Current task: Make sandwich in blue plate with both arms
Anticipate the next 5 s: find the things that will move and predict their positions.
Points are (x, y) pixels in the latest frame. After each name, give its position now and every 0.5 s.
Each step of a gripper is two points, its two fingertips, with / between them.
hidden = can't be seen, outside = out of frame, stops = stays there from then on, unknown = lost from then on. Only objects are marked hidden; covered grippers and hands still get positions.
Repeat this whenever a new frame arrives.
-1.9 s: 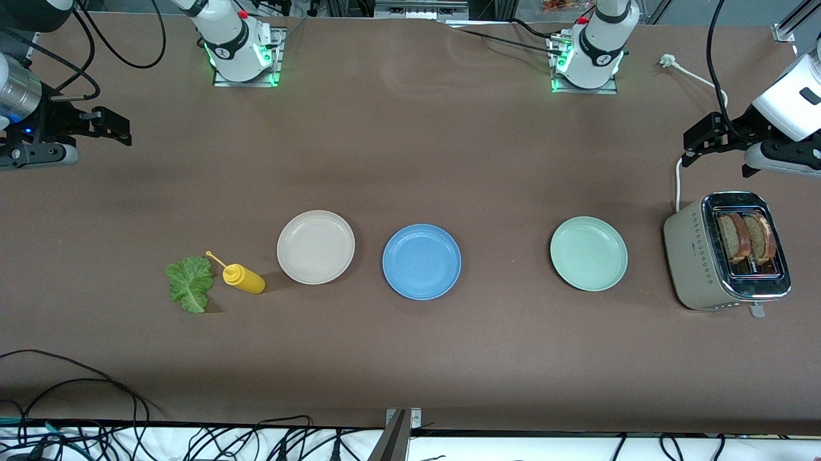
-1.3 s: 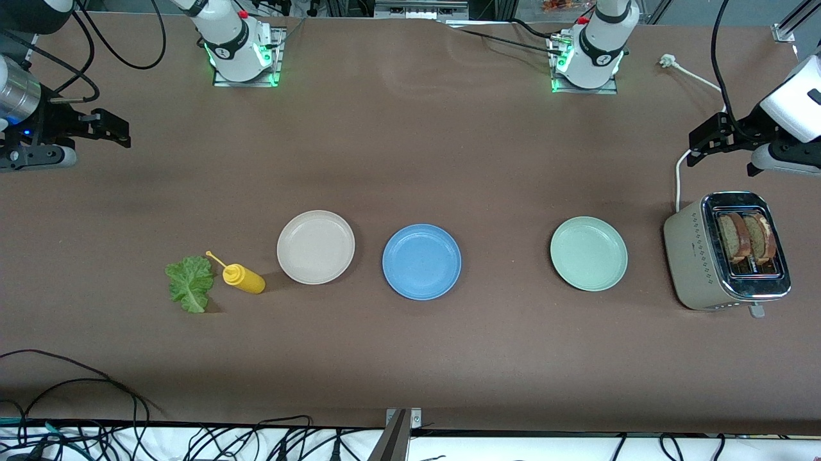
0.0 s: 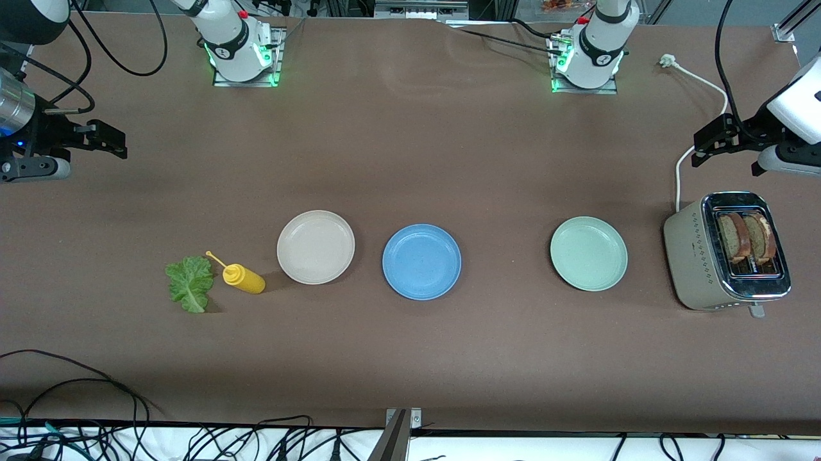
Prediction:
robot's left gripper: (695, 161)/(751, 170) (695, 161)/(751, 170) (695, 161)/(751, 170) (696, 161)/(751, 170) (696, 162)/(752, 170) (696, 161)/(752, 169) (696, 160)/(751, 168) (711, 162)/(766, 168) (718, 163)/(773, 168) stops

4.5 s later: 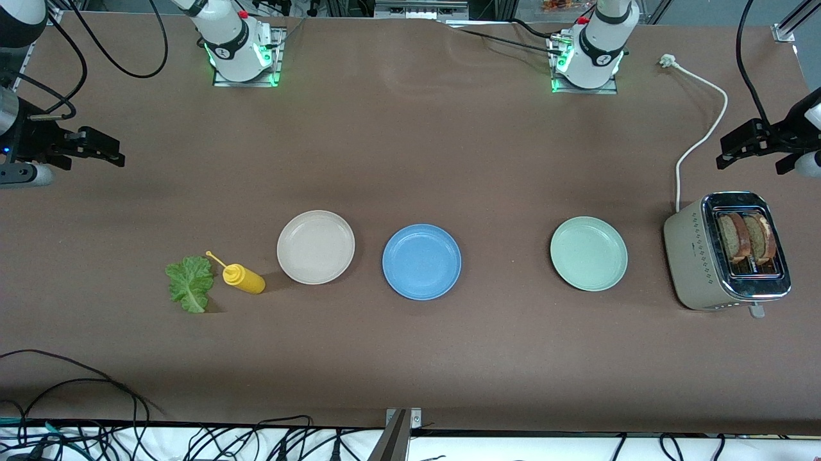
robot's left gripper: (720, 163)/(775, 168) (721, 163)/(776, 168) (726, 164)/(781, 168) (728, 164)/(783, 168) (732, 177)/(786, 179) (745, 212)/(800, 214) (731, 235)/(781, 240) (719, 239)/(759, 243) (724, 238)/(741, 239) (737, 235)/(743, 236) (758, 223)/(763, 223)

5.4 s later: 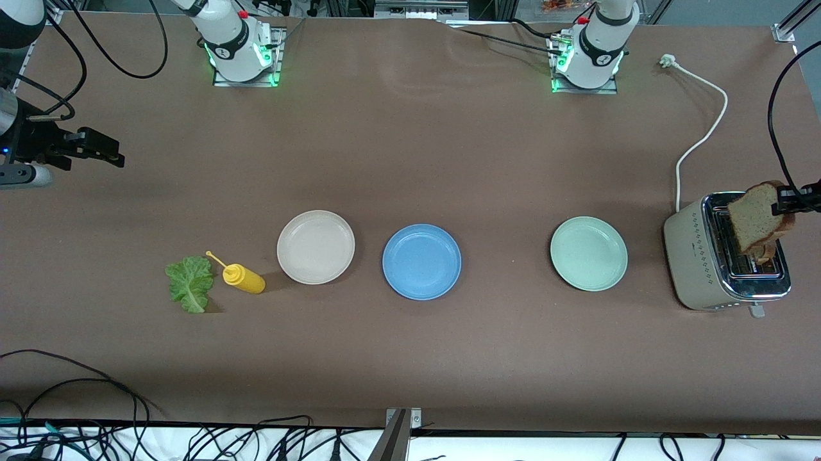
slice of bread: (758, 218) (680, 220) (545, 197) (454, 220) (413, 244) (415, 252) (421, 260) stops
robot's left gripper: (775, 210)/(780, 210) (698, 210)/(703, 212) (558, 194)/(561, 196) (452, 222)/(455, 224) (421, 242)/(424, 243) (424, 249)/(432, 252) (438, 251)/(463, 264) (510, 243)/(542, 262) (595, 223)/(639, 243) (661, 184)/(719, 200) (673, 171)/(732, 186)
robot's right gripper: (71, 165)/(120, 163) (71, 165)/(120, 163) (71, 165)/(120, 163) (71, 165)/(120, 163) (71, 165)/(120, 163) (71, 165)/(120, 163) (71, 166)/(120, 163) (72, 166)/(120, 163) (69, 169)/(118, 166) (70, 172)/(119, 170) (79, 181)/(126, 178)

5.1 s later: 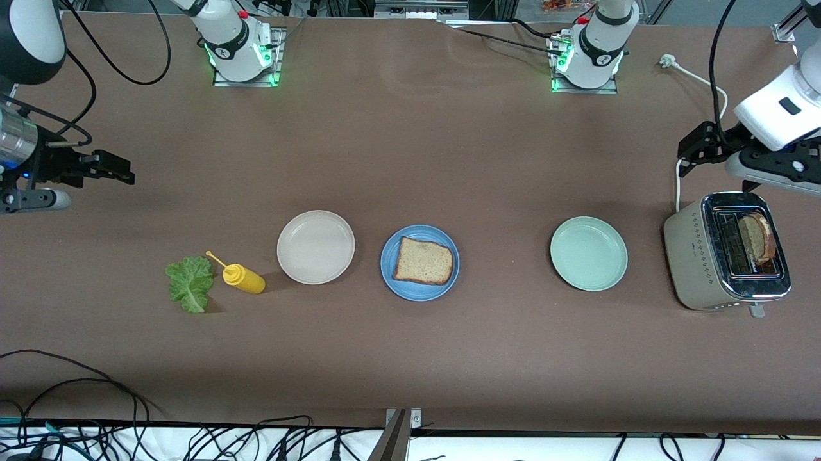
green lettuce leaf: (191, 283) (191, 283) (191, 283) (191, 283) (191, 283) (191, 282) (190, 281) (189, 277) (174, 254) (170, 229) (218, 215)
robot's left gripper: (683, 171)/(741, 186) (683, 151)/(745, 165) (676, 126)/(737, 137) stops
robot's right gripper: (83, 183)/(130, 180) (97, 230)/(142, 225) (114, 274)/(154, 270) (144, 302)/(180, 298) (165, 306)/(201, 301) (172, 305)/(206, 300) (184, 305)/(202, 302) (192, 303)/(193, 303) (177, 288)/(179, 287) (162, 259)/(164, 258) (211, 246)/(214, 245)

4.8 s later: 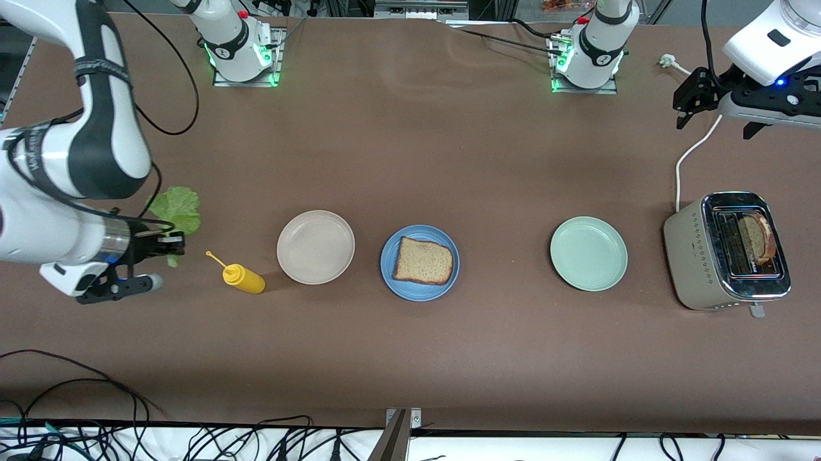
slice of bread: (422, 261) (422, 261) (422, 261) (422, 261) (422, 261) (422, 261) (422, 261) (414, 258) (406, 255) stops
green lettuce leaf: (176, 216) (265, 213) (351, 225) (413, 235) (431, 248) (429, 248) (427, 252) (419, 247) (411, 244) stops
blue plate: (419, 262) (419, 262) (419, 262) (419, 262) (419, 262) (419, 262) (419, 262) (410, 259) (402, 256) stops
robot's right gripper: (177, 250)/(180, 250) (256, 243)/(258, 244) (336, 257)/(338, 257) (397, 259)/(399, 260) (410, 275)/(411, 276) (408, 271)/(409, 272) (401, 269)/(409, 274) (383, 258)/(412, 272) (369, 254)/(402, 265) (337, 261)/(375, 265) (274, 267)/(318, 266)

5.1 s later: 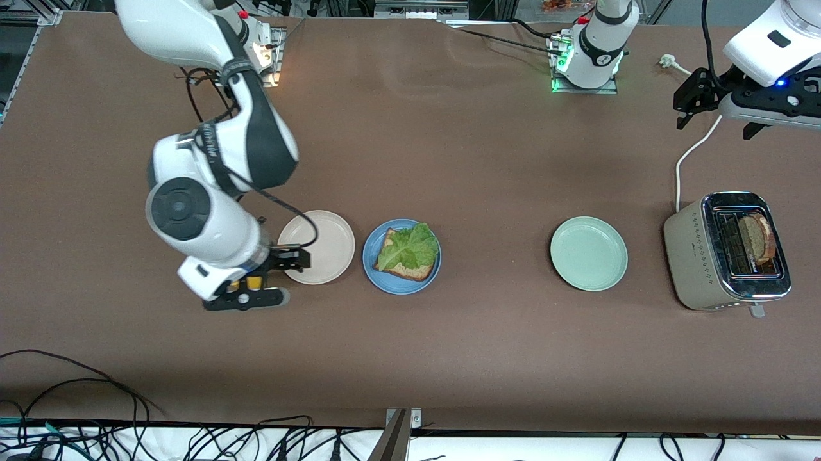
robot's left gripper: (682, 124)/(743, 133) (682, 124)/(743, 133) (688, 125)/(750, 134) (694, 133)/(755, 140) (696, 133)/(756, 140) (704, 131)/(766, 137) (703, 130)/(765, 137) (696, 127)/(757, 135) (695, 117)/(755, 124) (696, 103)/(756, 110) (698, 95)/(758, 102)
robot's right gripper: (255, 271)/(299, 268) (190, 276)/(236, 263) (159, 269)/(196, 241) (150, 278)/(173, 242) (179, 288)/(189, 250) (197, 297)/(205, 260) (231, 303)/(238, 268) (245, 306)/(252, 271) (254, 300)/(259, 273) (256, 298)/(259, 284) (251, 297)/(254, 287)

